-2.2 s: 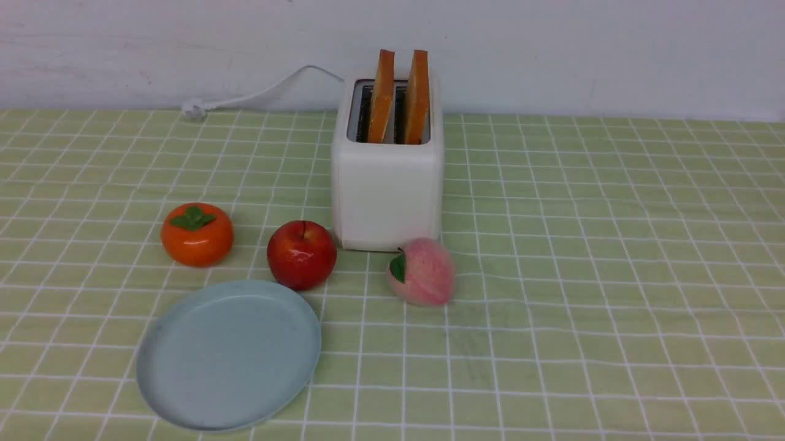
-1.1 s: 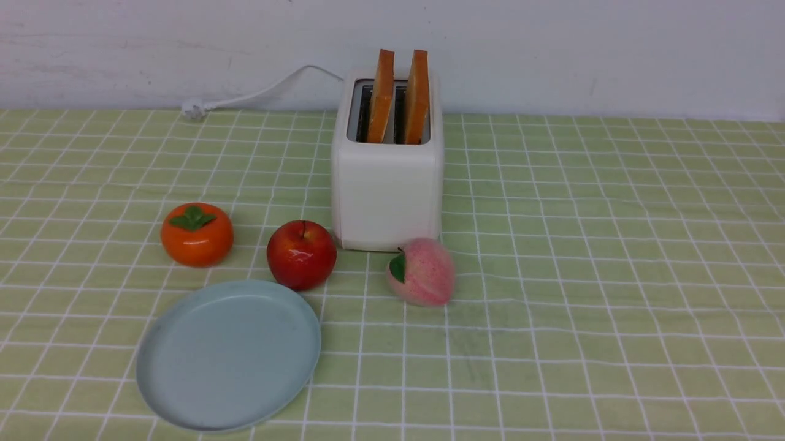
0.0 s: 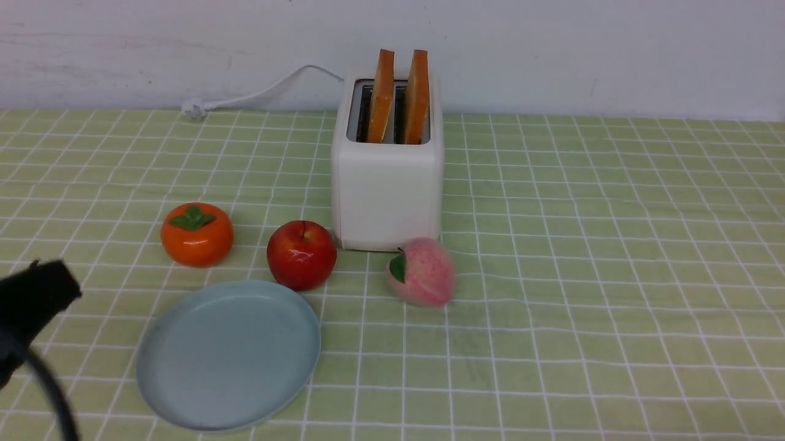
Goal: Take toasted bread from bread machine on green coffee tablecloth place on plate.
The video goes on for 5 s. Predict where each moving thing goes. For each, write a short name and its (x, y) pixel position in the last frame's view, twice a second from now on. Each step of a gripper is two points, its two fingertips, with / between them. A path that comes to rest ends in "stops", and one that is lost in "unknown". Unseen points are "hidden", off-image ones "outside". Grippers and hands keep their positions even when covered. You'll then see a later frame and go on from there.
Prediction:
slice of toast: (416, 103) (416, 103) (416, 103) (416, 99) (416, 88) (413, 94) (410, 97) (408, 98) (406, 98) stops
robot's left gripper: (62, 282)/(62, 282) (250, 138)/(250, 138) (366, 128)/(370, 129) (365, 119)/(410, 129) (373, 97)/(404, 103) (369, 101)/(399, 106) (365, 108)/(396, 113) (374, 133)/(407, 139) (363, 121)/(396, 128) (368, 91)/(400, 98) (353, 96)/(375, 99)

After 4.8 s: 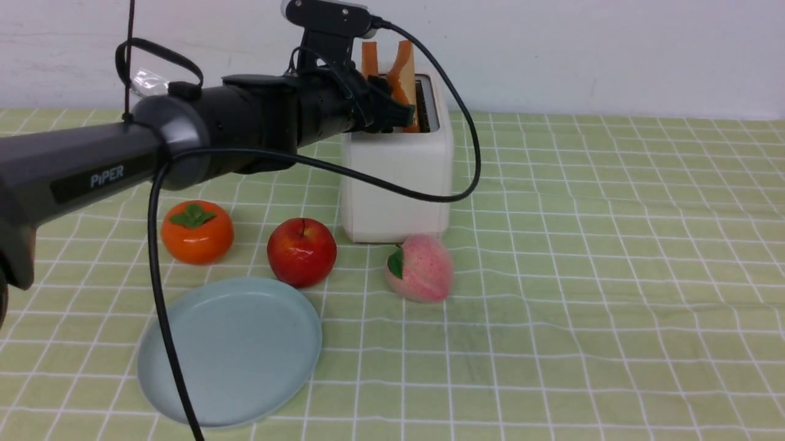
slice of toast: (373, 93) (370, 94) (348, 72) (326, 50) (306, 104) (286, 208) (266, 312) (265, 329) (235, 345) (237, 352) (237, 352)
robot's left gripper: (357, 91)/(384, 96) (362, 95)/(382, 99) (370, 88)/(379, 90) outside (230, 179)/(242, 180) (215, 308)/(226, 307) (243, 294)/(254, 293) (230, 313)/(251, 311) (139, 273)/(208, 258) (216, 198)/(229, 197) (121, 324)/(121, 324)
robot's right gripper: outside outside outside outside outside outside outside outside outside (711, 430)/(713, 428) (593, 295)/(594, 294)

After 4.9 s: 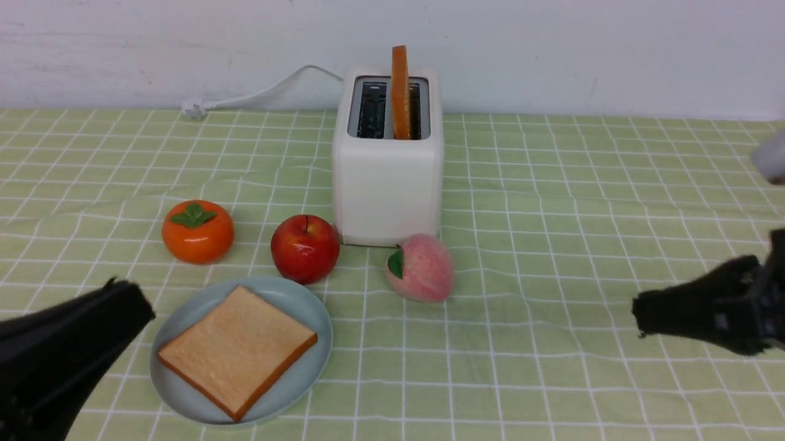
slice of toast: (401, 98) (401, 98) (401, 98) (401, 98) (401, 98) (400, 97) (401, 94) (402, 91) (396, 37) (342, 119) (229, 292)
robot's left gripper: (139, 294)/(139, 294) (68, 339)/(68, 339) (64, 337)/(64, 337) (74, 344)/(74, 344) (88, 354)/(88, 355) (89, 356)/(89, 356) (89, 356)/(89, 356) (89, 356)/(90, 356) (86, 353)/(86, 353) (39, 323)/(40, 323) (18, 325)/(19, 325)
robot's right gripper: (633, 309)/(635, 309) (472, 160)/(475, 159) (450, 81)/(471, 77) (425, 80)/(459, 77) (375, 84)/(407, 78) (375, 100)/(405, 91) (389, 90)/(400, 86) (392, 79)/(402, 75) outside (348, 66)/(359, 61) (212, 256)/(225, 253)

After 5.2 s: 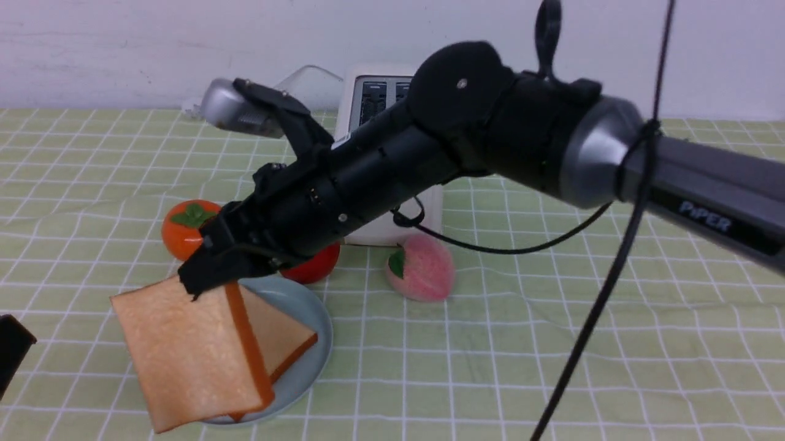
slice of toast: (191, 350) (194, 352) (207, 355) (218, 362) (226, 362) stops
robot's left gripper: (10, 328)/(12, 328) (81, 390)/(83, 390) (100, 427)/(102, 427) (94, 425)/(97, 426) stops
robot's right gripper: (190, 275)/(203, 272) (191, 291)/(203, 290) (207, 286)/(221, 284) (265, 273)/(298, 263) (419, 198)/(424, 196) (582, 293)/(584, 292) (728, 422)/(731, 420) outside outside outside outside

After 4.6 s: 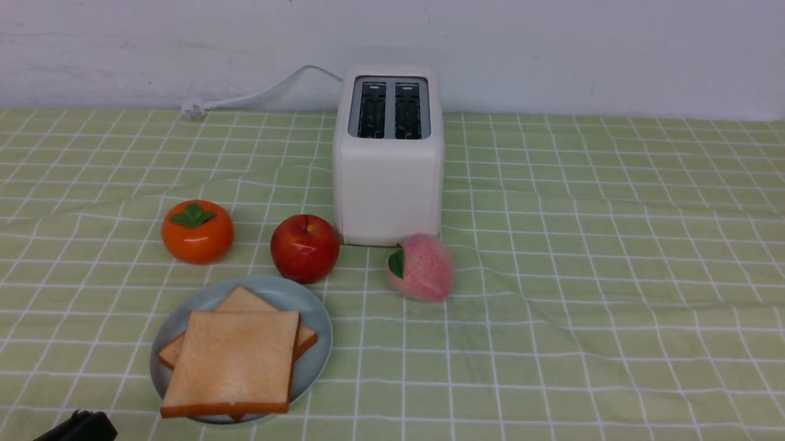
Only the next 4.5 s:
robot's left gripper: (90, 425)/(100, 426) (89, 425)/(101, 426) (74, 421)/(88, 421) (105, 430)/(105, 430) (98, 421)/(98, 421) (10, 411)/(10, 411) outside stops

